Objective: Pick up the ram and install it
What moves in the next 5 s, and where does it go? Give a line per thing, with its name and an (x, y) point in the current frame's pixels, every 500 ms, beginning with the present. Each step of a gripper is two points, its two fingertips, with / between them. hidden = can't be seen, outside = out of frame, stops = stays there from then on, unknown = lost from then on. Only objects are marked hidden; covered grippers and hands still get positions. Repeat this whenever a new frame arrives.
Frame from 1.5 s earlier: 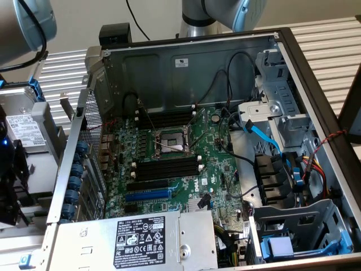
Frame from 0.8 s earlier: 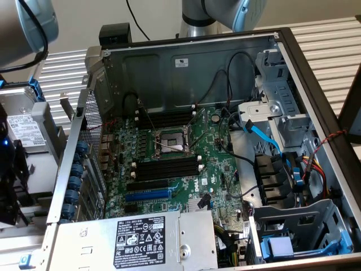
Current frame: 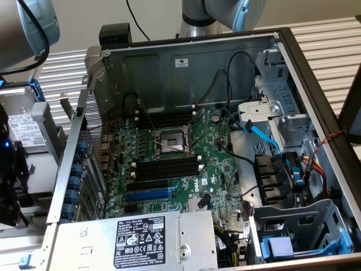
green RAM stick: (14, 215) (14, 215) (14, 215) (13, 214) (11, 212) (6, 203) (3, 194) (2, 182) (1, 172) (0, 161) (0, 148)
black robot gripper: (27, 224)/(30, 205) (27, 219)/(29, 208) (26, 214)/(27, 210) (25, 213)/(26, 209) (22, 209)/(23, 206) (16, 202)/(17, 198) (9, 192)/(11, 189) (4, 181)/(5, 177) (0, 172)/(1, 169) outside outside

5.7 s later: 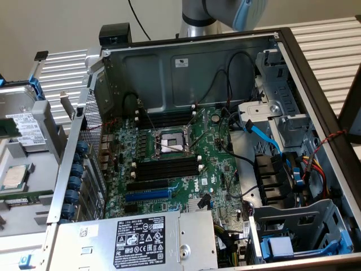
green RAM stick: (0, 128) (0, 114) (0, 107) (1, 104) (13, 102) (24, 99) (36, 97) (49, 94) (63, 91) (77, 88) (92, 85)
black robot gripper: outside outside outside (2, 104)/(3, 100) (17, 101)/(18, 98) (31, 99)/(32, 95) (46, 96)/(47, 93) (60, 93)/(61, 89) (74, 90)/(75, 86) (89, 86)/(90, 82) (103, 83)/(104, 79)

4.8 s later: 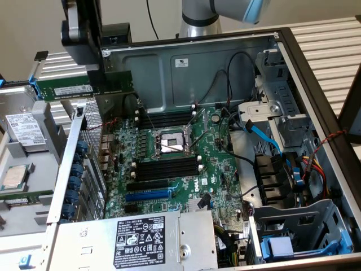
green RAM stick: (86, 86) (101, 83) (115, 80) (130, 77) (137, 71) (142, 64) (147, 56) (151, 53) (155, 53) (158, 54) (160, 54)
black robot gripper: (98, 84)/(98, 80) (113, 81)/(113, 77) (128, 78)/(128, 74) (143, 75)/(143, 71) (150, 68)/(150, 65) (155, 61)/(155, 57) (160, 53)/(160, 50) (164, 51)/(164, 47) (167, 51)/(167, 47) (170, 51)/(170, 48) (172, 52)/(172, 49)

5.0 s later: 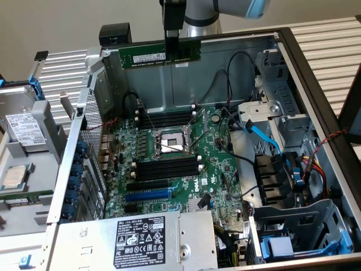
green RAM stick: (160, 54) (161, 56) (162, 59) (162, 62) (163, 64) (163, 67) (164, 70) (164, 75) (164, 80) (164, 85) (163, 90)
black robot gripper: (172, 52)/(172, 49) (173, 54)/(173, 51) (174, 56)/(174, 53) (174, 59)/(174, 56) (174, 62)/(174, 59) (174, 65)/(174, 62) (174, 68)/(174, 65) (174, 74)/(174, 70) (174, 79)/(174, 75) (174, 84)/(174, 81) (174, 89)/(174, 86)

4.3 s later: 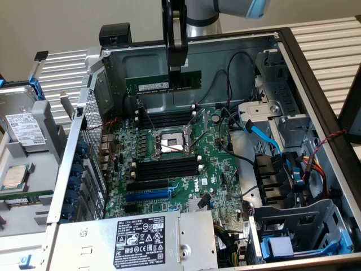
green RAM stick: (164, 83) (163, 88) (163, 93) (163, 98) (163, 103) (162, 108) (162, 112) (163, 116) (163, 119) (163, 122) (163, 126)
black robot gripper: (174, 82)/(174, 78) (174, 87)/(174, 84) (174, 92)/(174, 89) (174, 97)/(174, 94) (174, 102)/(174, 99) (173, 107)/(173, 103) (173, 111)/(173, 108) (173, 115)/(173, 111) (173, 118)/(173, 115) (173, 121)/(173, 118) (173, 124)/(173, 121)

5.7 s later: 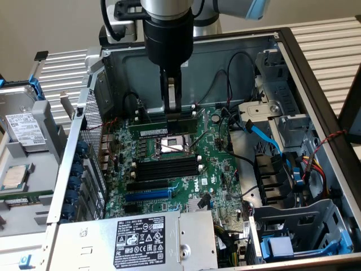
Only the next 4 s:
green RAM stick: (163, 130) (163, 133) (164, 137) (164, 141) (164, 145) (165, 149) (165, 152) (165, 154) (165, 155)
black robot gripper: (173, 129)/(173, 125) (173, 132)/(173, 129) (173, 136)/(173, 133) (174, 141)/(174, 137) (174, 145)/(174, 141) (174, 148)/(174, 145) (175, 151)/(175, 148) (175, 153)/(175, 150) (175, 155)/(175, 151)

